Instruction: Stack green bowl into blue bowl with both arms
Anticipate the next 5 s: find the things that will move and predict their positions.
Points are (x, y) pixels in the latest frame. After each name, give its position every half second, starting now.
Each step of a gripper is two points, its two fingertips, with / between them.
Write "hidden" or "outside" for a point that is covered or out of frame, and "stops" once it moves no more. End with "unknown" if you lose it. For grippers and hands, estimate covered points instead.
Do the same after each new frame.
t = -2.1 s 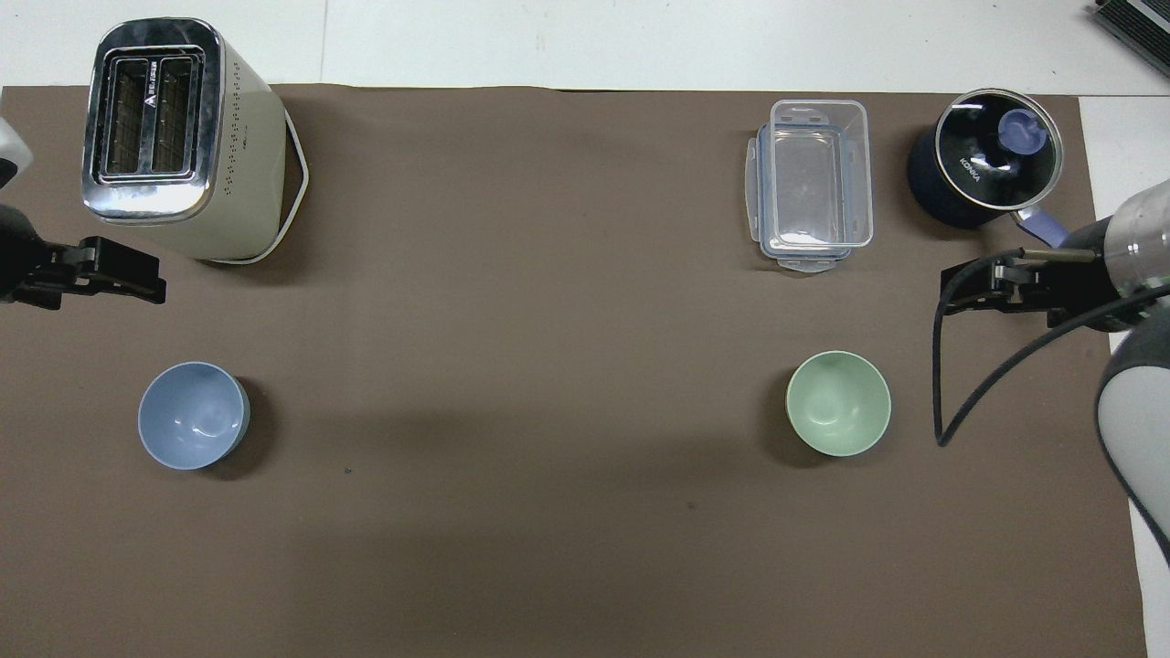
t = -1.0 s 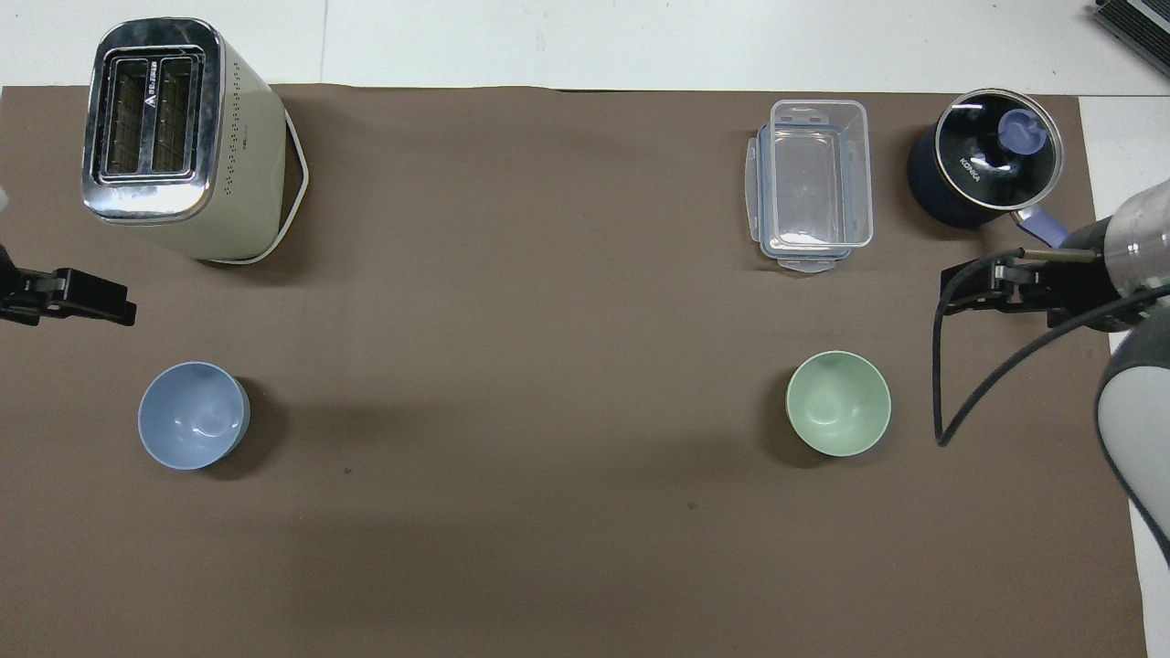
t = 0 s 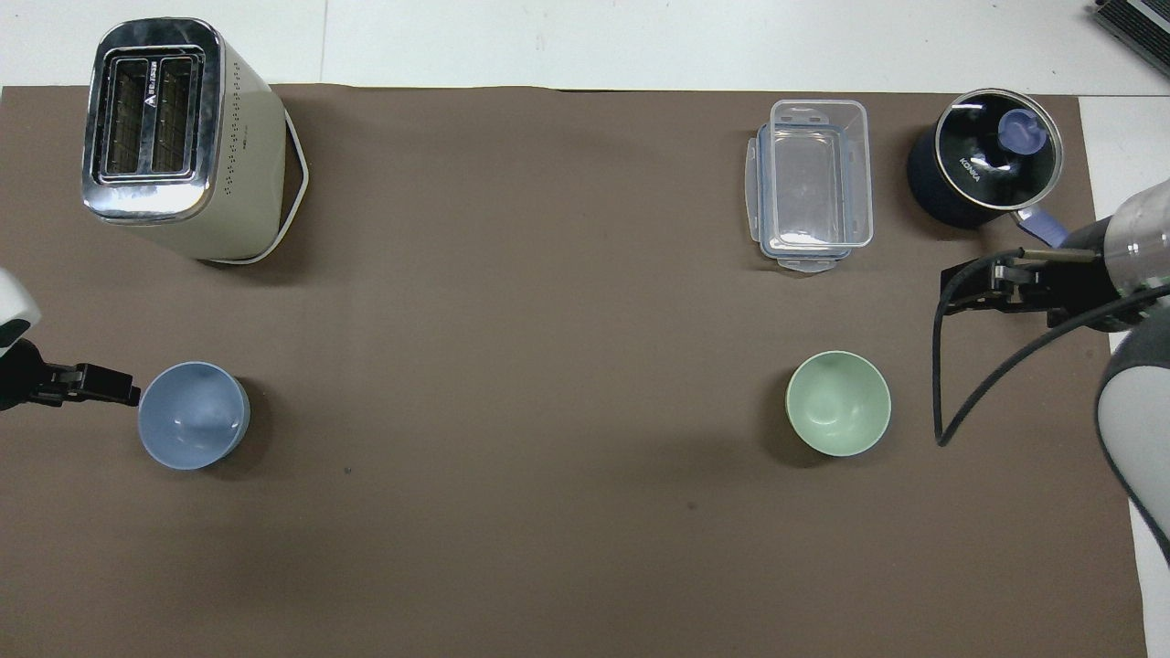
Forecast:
blue bowl: (192, 415) (192, 415) (192, 415) (203, 433) (185, 415) (169, 397) (220, 389) (338, 395) (461, 424) (524, 449) (539, 455)
robot's left gripper: (127, 393)/(54, 395) (155, 411)/(86, 413) (183, 434)/(132, 437) (169, 435)/(162, 435) (142, 417)/(138, 418) (114, 394)/(109, 394) (171, 385)/(166, 385) (294, 386)/(289, 386) (417, 418)/(413, 418) (497, 454)/(493, 454) (509, 432)/(462, 438)

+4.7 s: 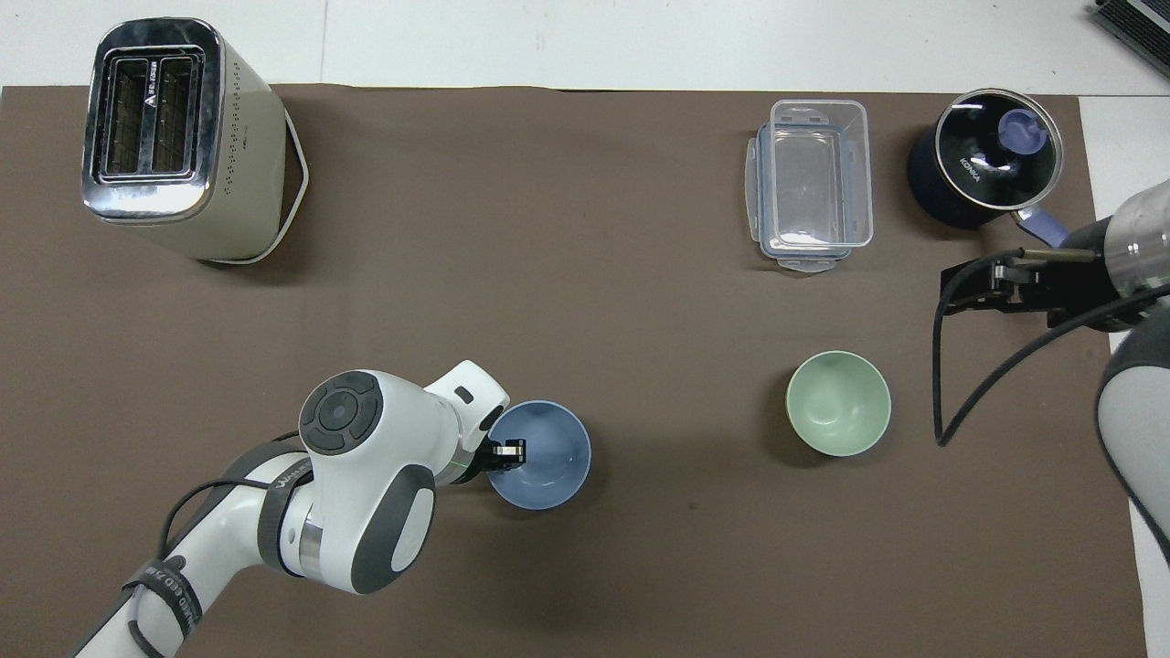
robot's left gripper: (506, 454)/(491, 455) (492, 402)/(429, 414) (380, 322)/(310, 339) (268, 302)/(187, 315) (185, 291)/(92, 300) (122, 296)/(19, 305) stops
robot's right gripper: (1053, 314)/(950, 302) (1053, 314)/(950, 302) (1053, 314)/(950, 302) (1053, 314)/(950, 302) (1053, 314)/(950, 302) (1053, 314)/(950, 302) (1053, 314)/(950, 302) (1053, 314)/(950, 302) (1056, 315)/(953, 303) (1016, 338)/(926, 329) (949, 381)/(874, 377)

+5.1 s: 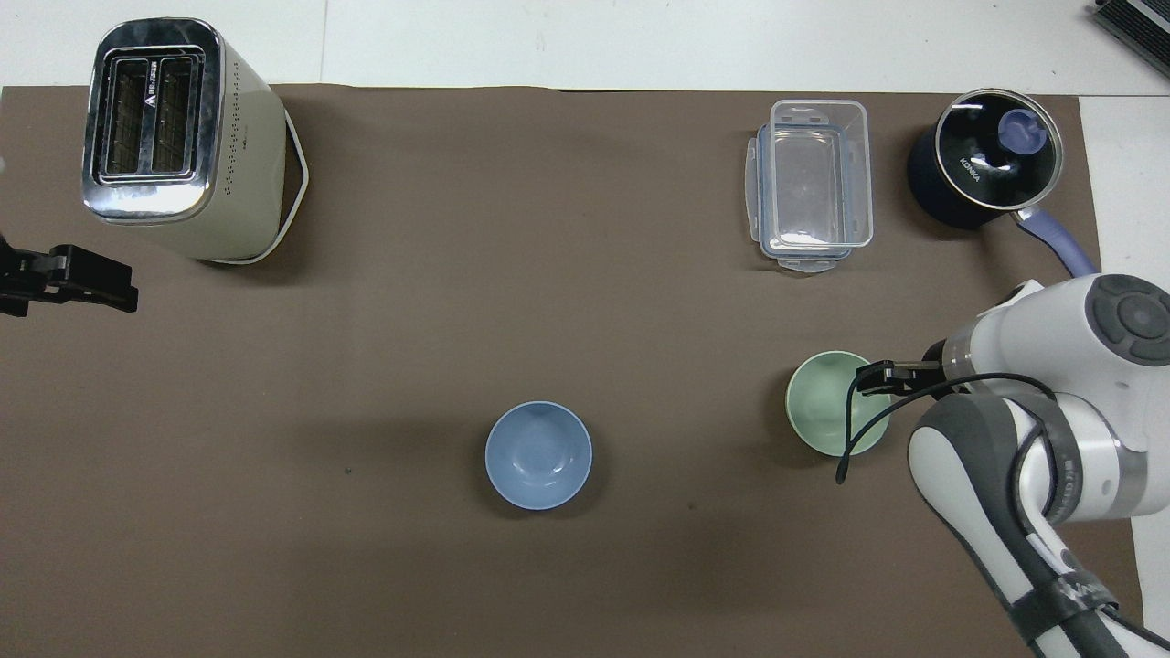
green bowl: (837, 402) (837, 402) (837, 402) (835, 401) (811, 397) (727, 401) (633, 413) (576, 433) (542, 449) stops
robot's right gripper: (946, 387)/(874, 384) (943, 398)/(875, 396) (926, 396)/(863, 393) (890, 397)/(870, 396) (876, 395)/(873, 395) (788, 395)/(784, 395) (686, 410)/(683, 410) (623, 429)/(620, 429) (600, 448)/(597, 448) (596, 446)/(593, 446) (606, 447)/(583, 446)

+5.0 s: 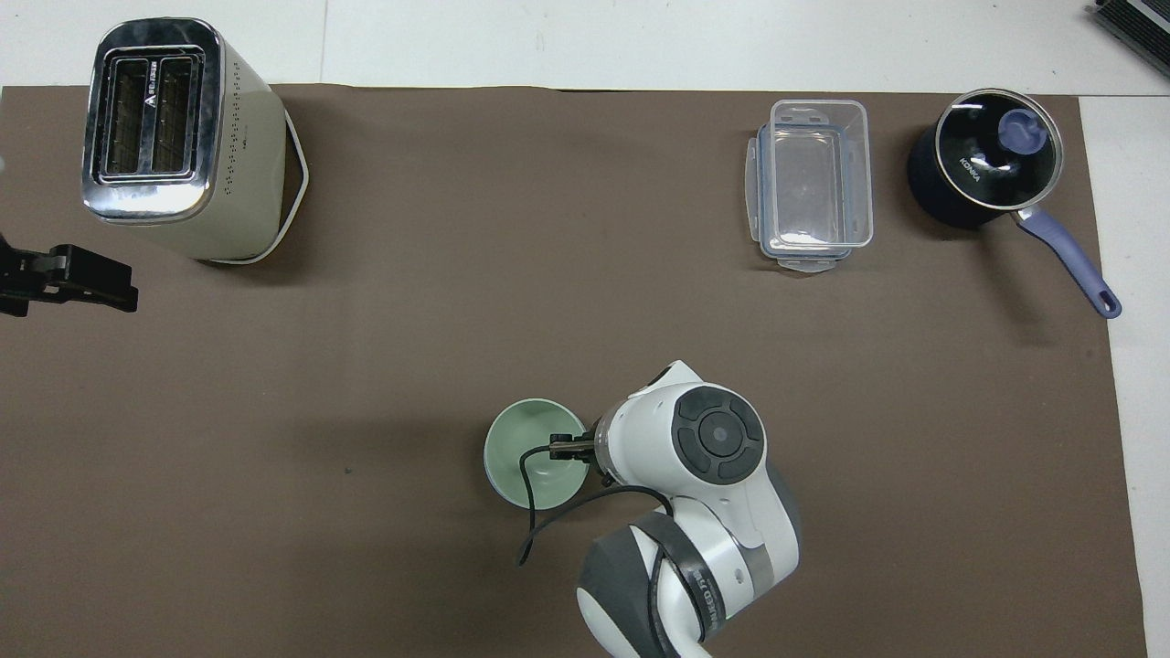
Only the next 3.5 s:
robot's right gripper: (608, 447)/(581, 446) (618, 438)/(564, 437) (668, 404)/(600, 395) (827, 358)/(751, 340) (999, 325)/(906, 298) (1062, 312)/(955, 289) (1083, 310)/(971, 291) (1078, 314)/(968, 295)

